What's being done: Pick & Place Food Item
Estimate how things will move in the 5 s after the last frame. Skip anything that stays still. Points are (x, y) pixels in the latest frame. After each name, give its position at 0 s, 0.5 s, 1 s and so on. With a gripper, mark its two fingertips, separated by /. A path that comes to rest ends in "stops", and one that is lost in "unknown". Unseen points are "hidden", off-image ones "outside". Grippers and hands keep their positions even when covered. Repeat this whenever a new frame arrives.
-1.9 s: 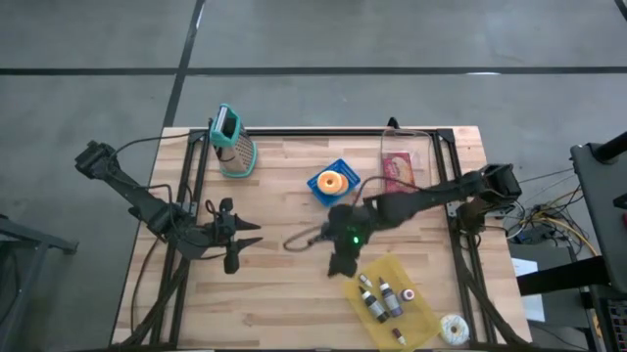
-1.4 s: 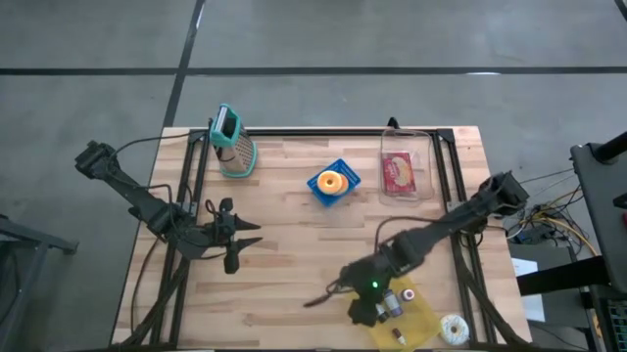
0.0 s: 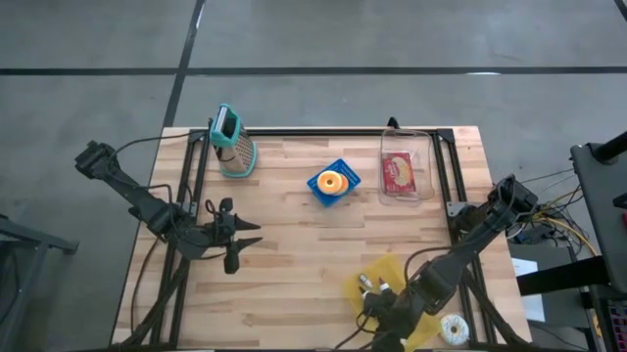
robot's right gripper: (373, 350)/(375, 343) (371, 348)/(373, 340) (378, 335)/(381, 329) (397, 315)/(401, 308) (435, 329)/(441, 323) (446, 338)/(453, 333) (452, 339)/(457, 332) (459, 334)/(463, 327) (459, 331)/(463, 323) (453, 328)/(455, 321) (452, 325)/(454, 319)

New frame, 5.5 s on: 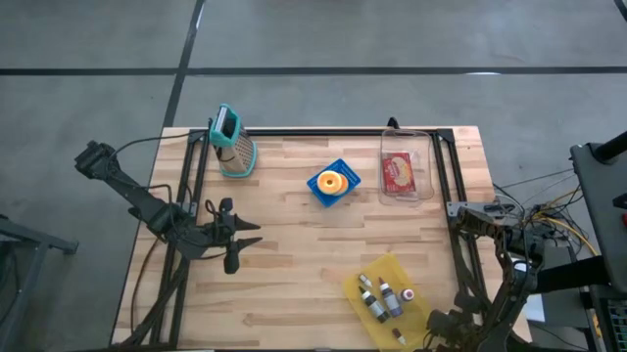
white frosted toy donut: hidden hidden hidden hidden (443, 312) (438, 302) (432, 292) (429, 286) stops
robot's right gripper: (453, 322)/(453, 321) (453, 322)/(453, 321) (460, 319)/(460, 318) (454, 318)/(454, 317) (456, 320)/(457, 318) (452, 310)/(453, 309) (444, 301)/(444, 300) (436, 277)/(437, 276) (435, 288)/(436, 287) (440, 280)/(441, 280) (446, 283)/(447, 283)

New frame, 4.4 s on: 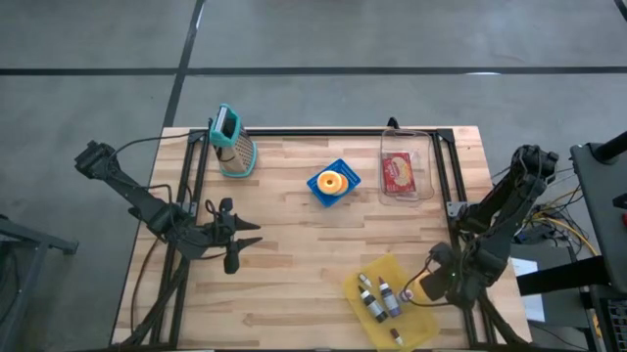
robot's right gripper: (437, 282)/(438, 281) (446, 283)/(447, 283) (440, 277)/(442, 276) (439, 277)/(440, 277) (438, 276)/(439, 275) (435, 276)/(445, 271) (432, 276)/(448, 267) (432, 275)/(448, 267) (428, 281)/(443, 273) stops

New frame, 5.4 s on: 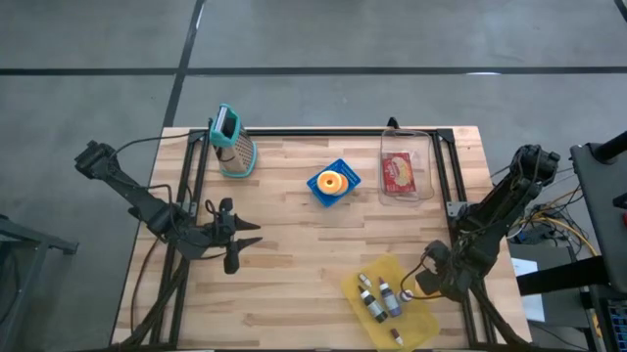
white frosted toy donut: (428, 286) (428, 286) (428, 286) (429, 286) (433, 276) (433, 250) (415, 232) (402, 222) (390, 203) (382, 180) (368, 176)
robot's right gripper: (427, 282)/(438, 275) (427, 282)/(435, 278) (430, 281)/(432, 281) (431, 282)/(432, 281) (439, 271)/(440, 271) (434, 253)/(435, 253) (416, 225)/(416, 224) (406, 217)/(407, 217) (396, 202)/(397, 201) (386, 177)/(387, 177) (378, 171)/(379, 171)

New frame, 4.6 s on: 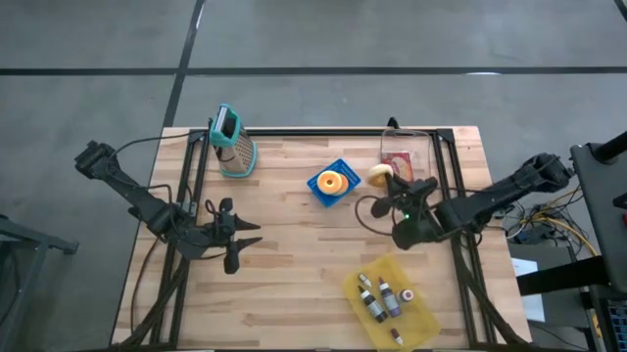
white frosted toy donut: (380, 176) (365, 176) (352, 176) (338, 176) (330, 176) stops
robot's right gripper: (387, 173)/(387, 173) (373, 172)/(373, 172) (353, 168)/(353, 167) (337, 170)/(337, 169) (334, 169)/(335, 168) (336, 172)/(337, 172) (336, 173)/(337, 172) (335, 176)/(337, 174) stops

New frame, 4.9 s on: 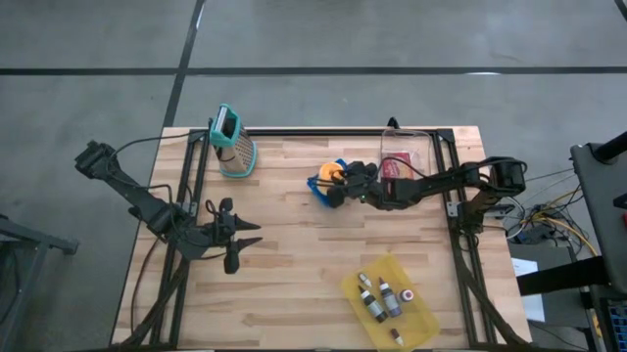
robot's left gripper: (261, 227)/(262, 238) (261, 227)/(262, 238) (261, 227)/(262, 238) (261, 227)/(262, 238) (261, 227)/(262, 238) (261, 227)/(262, 238) (261, 228)/(263, 238) (261, 227)/(263, 238) (259, 224)/(260, 236) (241, 217)/(240, 229) (234, 211)/(232, 222)
robot's right gripper: (332, 177)/(339, 173) (323, 177)/(328, 172) (312, 210)/(313, 202) (321, 239)/(323, 229) (337, 240)/(338, 231) (358, 230)/(358, 221) (359, 233)/(359, 224) (359, 233)/(359, 224) (376, 224)/(376, 216) (398, 215)/(398, 207) (398, 216)/(398, 207)

